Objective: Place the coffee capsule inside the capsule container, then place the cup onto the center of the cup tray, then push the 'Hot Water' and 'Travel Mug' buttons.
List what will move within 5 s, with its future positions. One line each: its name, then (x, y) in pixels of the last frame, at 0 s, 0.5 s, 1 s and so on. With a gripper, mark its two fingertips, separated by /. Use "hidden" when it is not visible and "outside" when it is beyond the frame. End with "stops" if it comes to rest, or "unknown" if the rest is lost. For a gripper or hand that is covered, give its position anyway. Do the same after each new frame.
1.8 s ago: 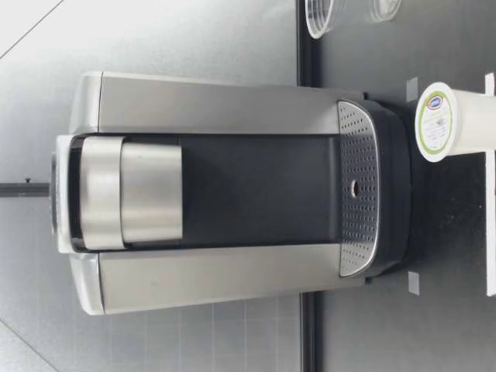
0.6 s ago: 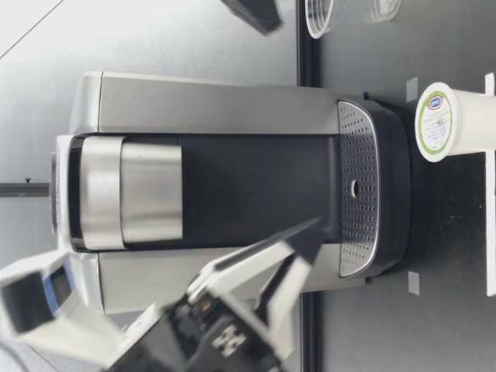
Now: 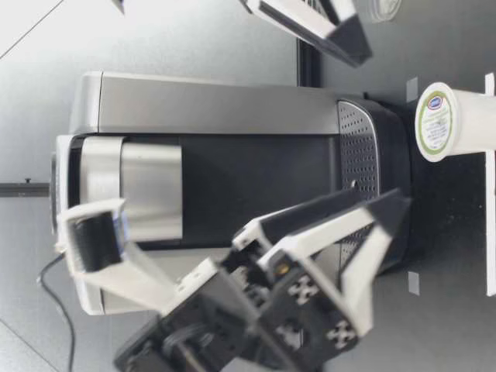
white coffee capsule: (457, 122) (457, 122) (457, 122) (457, 122) (457, 122) (457, 122) (457, 123) (397, 148) (348, 168) (342, 171) (336, 174)
robot's left gripper: (339, 195)/(390, 205) (370, 168)/(432, 172) (383, 155)/(448, 155) (391, 137)/(459, 134) (386, 120)/(455, 116) (399, 121)/(457, 118) (406, 122)/(451, 119) (363, 141)/(401, 141) (287, 171)/(313, 175) (284, 173)/(310, 177) (283, 173)/(309, 177)
robot's right gripper: (348, 46)/(347, 47) (386, 56)/(384, 56) (398, 63)/(396, 64) (409, 68)/(407, 68) (413, 67)/(411, 67) (413, 67)/(410, 68) (415, 69)/(412, 69) (268, 92)/(267, 92) (93, 101)/(95, 100) (97, 130)/(99, 129) (73, 135)/(75, 134)

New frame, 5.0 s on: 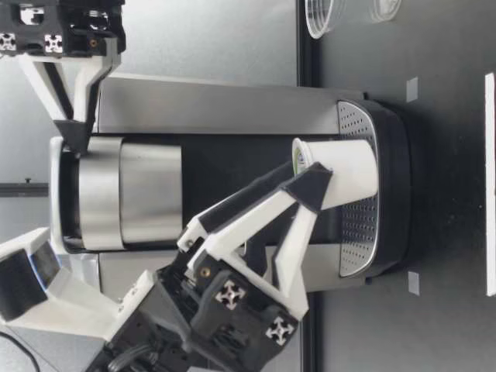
white coffee capsule: (336, 174) (336, 174) (335, 173) (324, 167) (241, 169) (85, 184) (40, 192) (48, 193) (65, 194) (86, 194) (95, 194)
silver coffee machine lid: (87, 194) (71, 194) (51, 194) (24, 194) (15, 194) stops
robot's left gripper: (283, 173)/(309, 177) (283, 173)/(309, 177) (284, 173)/(310, 177) (280, 170)/(305, 174) (206, 168)/(226, 176) (18, 175)/(50, 186) outside/(15, 190) (3, 188)/(48, 194) (13, 182)/(59, 186) (13, 179)/(75, 184) (10, 180)/(78, 182)
robot's right gripper: (73, 135)/(75, 134) (1, 145)/(3, 144) (6, 145)/(8, 144) (21, 146)/(22, 145) (6, 129)/(8, 128) outside outside outside outside stops

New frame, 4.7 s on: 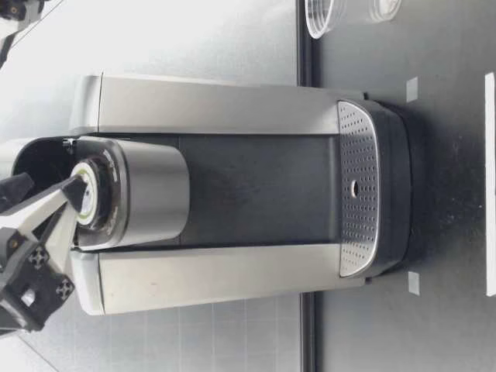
silver coffee machine lid: (15, 194) (15, 194) (15, 194) (21, 194) (46, 194) (62, 194) (71, 194) (80, 194) (88, 194) stops
robot's left gripper: (10, 180)/(79, 184) (11, 198)/(70, 196) (66, 294)/(72, 305) (78, 342)/(76, 361) (76, 342)/(74, 361) (82, 339)/(80, 359) (86, 338)/(86, 357) (90, 335)/(89, 355) (103, 333)/(101, 350) (120, 323)/(121, 340) (151, 312)/(156, 327)
robot's right gripper: outside outside (37, 127)/(39, 125) (21, 148)/(22, 147) outside/(1, 136) (1, 140)/(3, 138) (31, 138)/(33, 137) (43, 102)/(46, 101) outside outside outside

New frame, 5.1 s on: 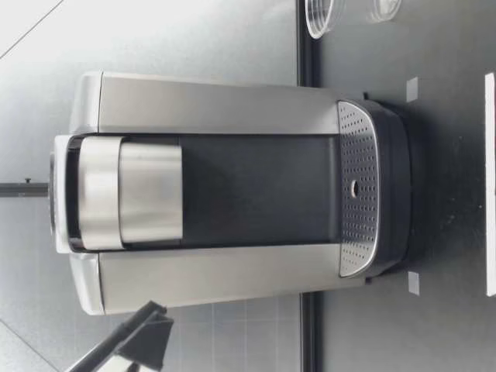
clear plastic cup: (352, 4) (350, 5) (348, 6) (324, 51) (300, 122) (306, 167) (312, 176) (316, 177) stops
robot's left gripper: (151, 311)/(157, 327) (150, 311)/(156, 327) (150, 311)/(155, 327) (149, 311)/(154, 327) (146, 312)/(151, 328) (157, 317)/(164, 334) (151, 330)/(157, 348) (150, 331)/(156, 349) (150, 331)/(156, 349) (173, 334)/(178, 349) (164, 323)/(158, 339)
robot's right gripper: outside outside outside outside (259, 72)/(263, 67) (269, 115)/(274, 111) (279, 124)/(283, 119) (273, 131)/(287, 116) (253, 141)/(281, 112) (227, 50)/(251, 30) (139, 25)/(149, 40)

